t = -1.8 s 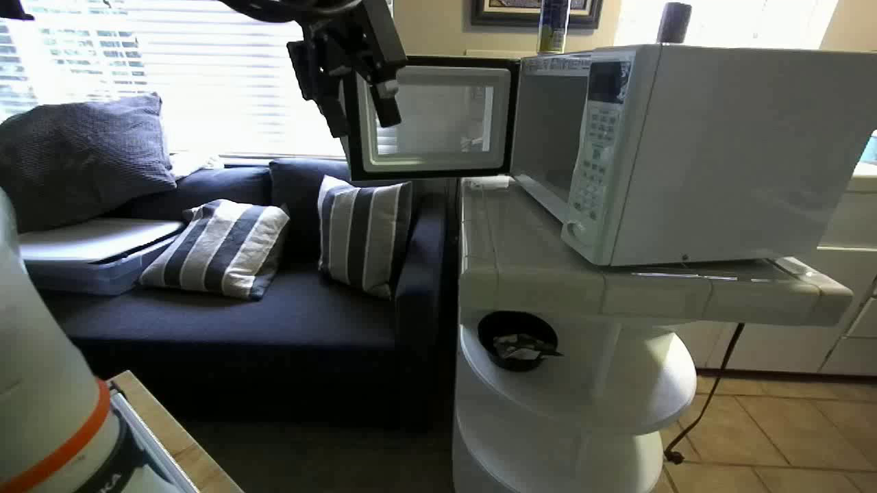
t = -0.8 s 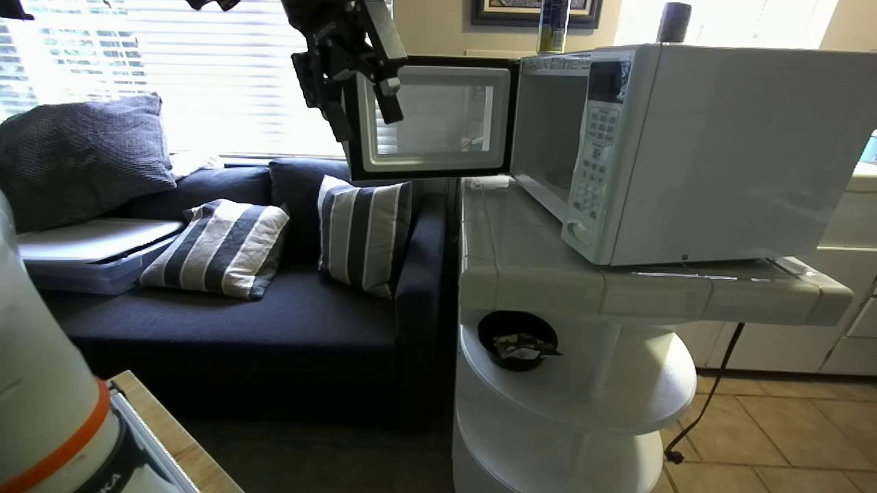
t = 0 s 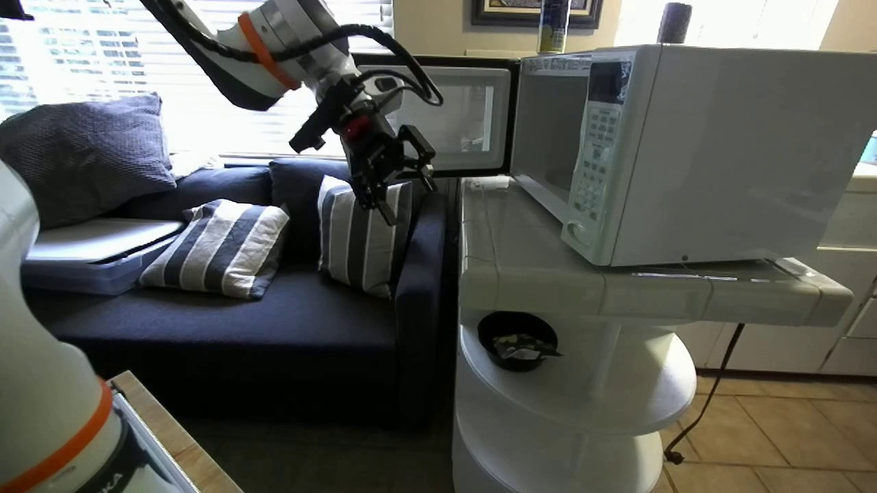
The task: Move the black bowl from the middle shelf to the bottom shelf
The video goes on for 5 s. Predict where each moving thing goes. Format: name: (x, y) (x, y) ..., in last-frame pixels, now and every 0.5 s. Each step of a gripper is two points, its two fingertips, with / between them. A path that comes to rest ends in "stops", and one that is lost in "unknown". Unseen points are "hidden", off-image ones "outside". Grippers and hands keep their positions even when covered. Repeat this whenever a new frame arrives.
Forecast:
gripper: (433, 190)/(396, 220) (456, 223)/(422, 253) (455, 222)/(421, 252) (433, 258)/(402, 282) (446, 295)/(419, 317) (447, 310)/(428, 335) (448, 309)/(429, 334) (469, 300)/(453, 326) (480, 304)/(466, 330) (477, 308)/(465, 334) (476, 313)/(464, 339)

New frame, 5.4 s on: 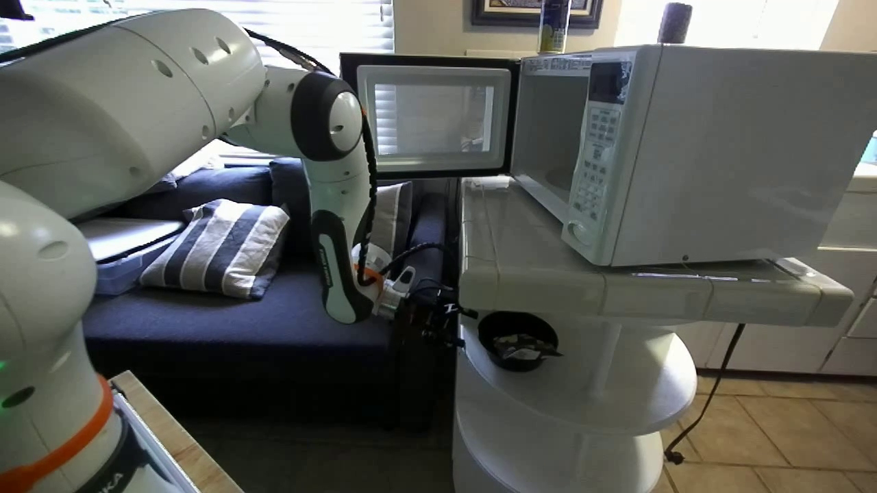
black bowl with wrapper inside: (518, 340) (519, 340) (521, 341) (517, 339) (504, 336) (463, 338) (432, 351) (433, 367) (438, 383) (434, 388) (436, 409)
gripper: (476, 313)/(464, 339) (482, 312)/(470, 338) (495, 316)/(484, 337) (493, 334)/(488, 339) (474, 331)/(473, 333) (435, 330)/(433, 331) (404, 338)/(402, 339) (406, 361)/(404, 362) (411, 370)/(409, 371) (407, 375)/(405, 375) (409, 390)/(407, 390)

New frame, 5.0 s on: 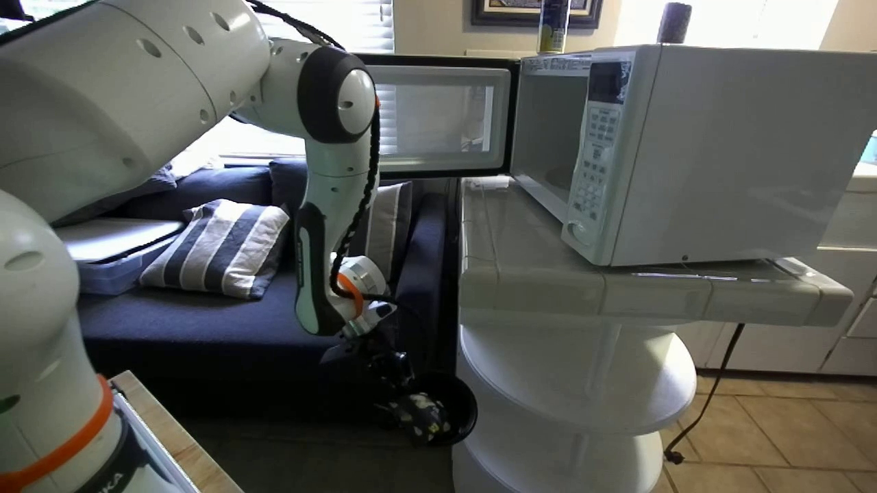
black bowl with wrapper inside: (436, 409) (456, 399) (463, 401) (471, 403) (478, 401) (486, 399) (491, 407) (495, 416) (499, 423) stops
gripper: (409, 390)/(407, 390) (430, 385)/(428, 386) (436, 392)/(434, 393) (450, 389)/(448, 391) (457, 391)/(455, 393) (461, 397)/(459, 399) (463, 405)/(461, 407) (468, 412)/(463, 416) (466, 402)/(446, 416) (438, 395)/(409, 410) (404, 390)/(372, 396)

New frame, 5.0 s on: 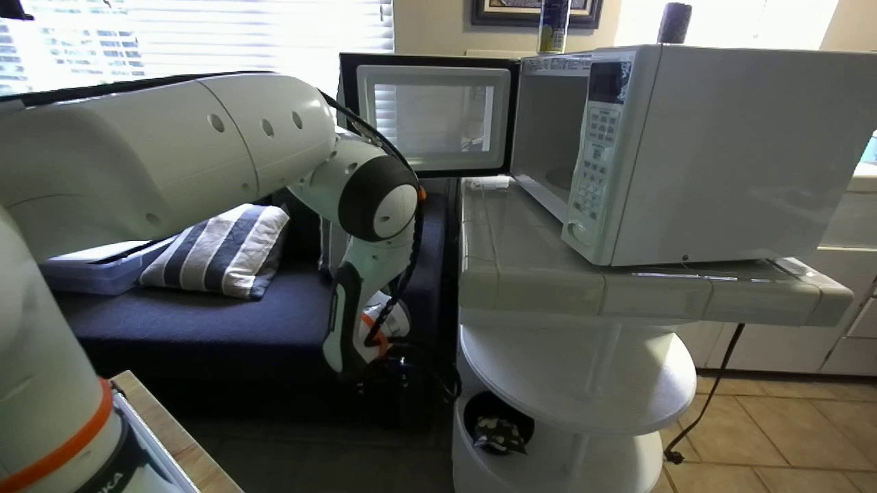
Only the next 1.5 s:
gripper: (404, 390)/(372, 396) (375, 377)/(341, 377) (368, 373)/(334, 365) (376, 362)/(341, 355)

